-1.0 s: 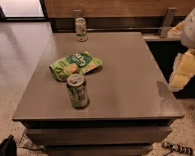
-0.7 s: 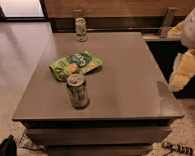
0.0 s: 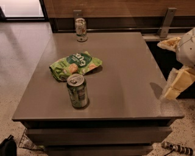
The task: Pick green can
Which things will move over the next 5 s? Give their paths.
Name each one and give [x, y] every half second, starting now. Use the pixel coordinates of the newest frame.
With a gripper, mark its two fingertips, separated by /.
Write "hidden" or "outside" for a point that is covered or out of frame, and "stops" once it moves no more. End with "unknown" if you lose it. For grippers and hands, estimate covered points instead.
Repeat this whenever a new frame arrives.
green soda can: [78, 91] [78, 91] [78, 91] [78, 91] [78, 91] [78, 91] [78, 91] [77, 91] [77, 90] [76, 91] [80, 84]
robot gripper: [158, 45]/[162, 100] [135, 50]/[140, 102] [111, 48]/[119, 99] [106, 55]/[111, 104] [101, 62]/[104, 108] [90, 71]/[93, 115] [80, 77]/[84, 116] [75, 80]/[78, 112] [73, 83]/[73, 105] [72, 84]/[72, 104] [76, 77]/[75, 98]

